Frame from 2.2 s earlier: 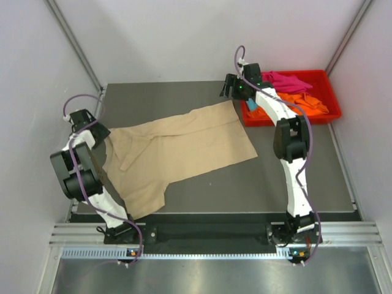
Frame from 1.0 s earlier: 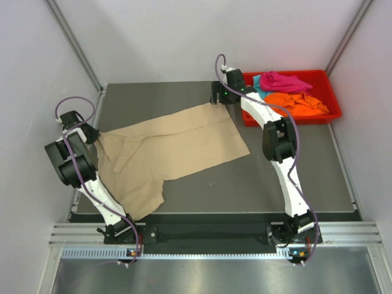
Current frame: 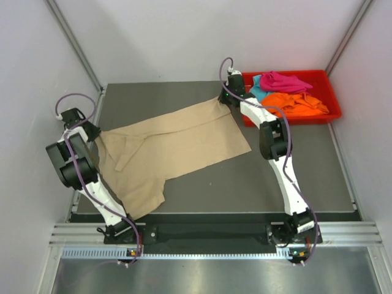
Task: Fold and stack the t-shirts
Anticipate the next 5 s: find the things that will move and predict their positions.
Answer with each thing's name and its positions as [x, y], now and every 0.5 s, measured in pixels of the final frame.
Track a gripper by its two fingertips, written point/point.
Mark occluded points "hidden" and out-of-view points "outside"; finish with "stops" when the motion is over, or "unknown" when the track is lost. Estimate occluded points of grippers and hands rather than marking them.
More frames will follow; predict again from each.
beige t-shirt: [167, 150] [175, 142] [175, 142] [175, 142] [175, 142] [175, 142] [171, 144] [168, 145] stops
robot's left gripper: [99, 134]/[101, 132] [100, 129]/[103, 126] [108, 127]/[110, 125] [123, 151]/[125, 149] [106, 166]/[110, 161] [106, 166]/[111, 161] [102, 163]/[102, 163] [96, 159]/[103, 152] [126, 132]/[133, 128] [127, 135]/[133, 132] [131, 132]/[132, 132]
robot's right gripper: [220, 99]/[220, 99] [223, 87]/[228, 88] [215, 91]/[227, 94] [211, 120]/[225, 121] [216, 140]/[230, 139] [217, 146]/[230, 145] [215, 149]/[229, 147] [215, 150]/[228, 148] stops

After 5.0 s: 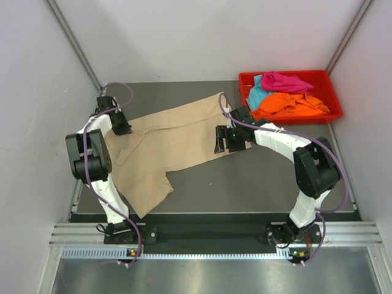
robot's left gripper: [131, 132]/[132, 132] [129, 133]/[134, 130] [128, 132]/[133, 130] [133, 136]/[133, 136] [150, 153]/[153, 151] [108, 133]/[115, 128] [99, 129]/[107, 123] [102, 126]/[107, 121] [102, 125]/[103, 124] [103, 126]/[103, 126] [97, 131]/[97, 131]
robot's right gripper: [216, 152]/[229, 151] [216, 153]/[229, 152] [218, 156]/[231, 154] [218, 156]/[230, 155] [213, 158]/[226, 157] [192, 134]/[205, 134] [203, 104]/[217, 105] [215, 95]/[228, 96] [214, 95]/[225, 97] [218, 95]/[221, 96] [222, 92]/[222, 92]

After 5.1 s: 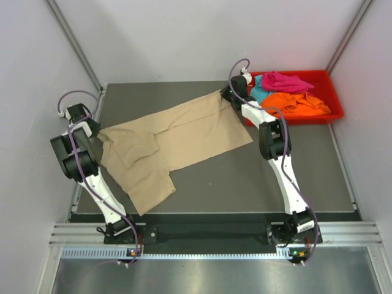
robot's left gripper: [97, 130]/[97, 130] [93, 132]/[97, 127] [98, 137]/[102, 132] [119, 171]/[122, 166] [122, 192]/[127, 183] [129, 197]/[133, 188] [128, 194]/[130, 190] [123, 189]/[123, 189] [122, 189]/[122, 189] [120, 187]/[120, 187] [119, 192]/[119, 192]
robot's right gripper: [222, 92]/[222, 92] [218, 89]/[225, 93] [210, 83]/[224, 86] [214, 139]/[226, 139] [230, 138]/[242, 141] [230, 137]/[241, 140] [229, 137]/[241, 140] [242, 136]/[253, 140] [248, 139]/[255, 142] [251, 141]/[251, 141] [253, 145]/[253, 145]

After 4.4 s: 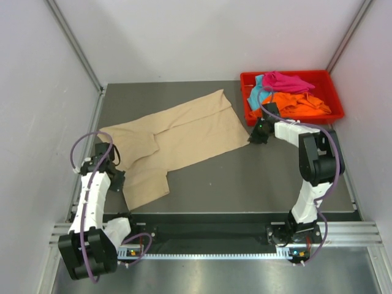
beige t-shirt: [168, 144] [168, 141] [168, 138] [168, 136] stops
robot's left gripper: [121, 187]/[121, 187] [119, 192]/[119, 192] [116, 165]/[116, 165] [115, 144]/[115, 144] [110, 141]/[110, 141] [111, 141]/[111, 141] [113, 139]/[113, 139] [101, 142]/[108, 134] [108, 173]/[114, 164] [105, 174]/[109, 168] [107, 173]/[112, 167]
robot's right gripper: [250, 140]/[251, 141] [254, 144]/[254, 144] [242, 121]/[242, 121] [233, 108]/[233, 108] [233, 107]/[233, 107] [235, 108]/[235, 108] [233, 108]/[234, 108] [231, 102]/[243, 104] [223, 125]/[238, 128] [220, 127]/[234, 130] [217, 130]/[230, 133]

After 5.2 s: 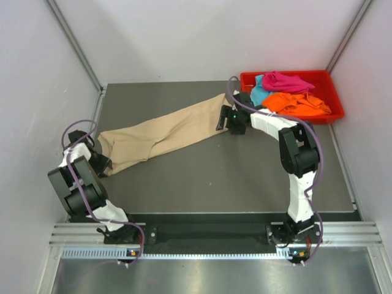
beige t-shirt: [168, 134] [168, 134] [168, 134] [169, 137] [170, 143] stops
robot's left gripper: [106, 176]/[111, 169] [102, 174]/[107, 165] [111, 177]/[115, 169] [108, 174]/[108, 174] [99, 176]/[102, 172] [133, 164]/[138, 159] [140, 166]/[146, 161] [136, 167]/[141, 163] [138, 156]/[138, 156] [140, 152]/[140, 152] [138, 144]/[138, 144]
robot's right gripper: [217, 130]/[231, 133] [220, 129]/[234, 133] [222, 125]/[230, 128] [227, 131]/[227, 131] [228, 151]/[239, 152] [234, 141]/[246, 141] [232, 147]/[244, 147] [231, 147]/[243, 147] [230, 146]/[241, 146] [221, 143]/[232, 144] [163, 147]/[163, 147]

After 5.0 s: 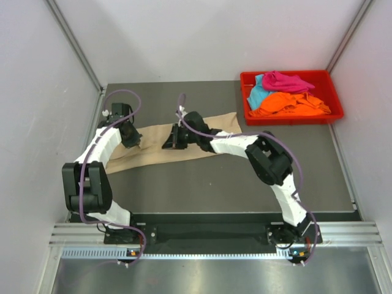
robot's left gripper: [138, 144]/[138, 144] [138, 142]/[138, 142] [139, 146]/[139, 146] [136, 145]/[136, 145] [141, 148]/[141, 148] [132, 155]/[139, 150] [115, 148]/[122, 143] [112, 141]/[118, 138] [115, 143]/[117, 142] stops
robot's right gripper: [163, 147]/[163, 147] [149, 146]/[149, 146] [147, 145]/[147, 145] [151, 150]/[151, 150] [148, 142]/[148, 142] [153, 143]/[153, 143] [150, 139]/[159, 140] [146, 142]/[155, 144] [145, 152]/[152, 154] [151, 156]/[151, 156] [151, 153]/[155, 154]

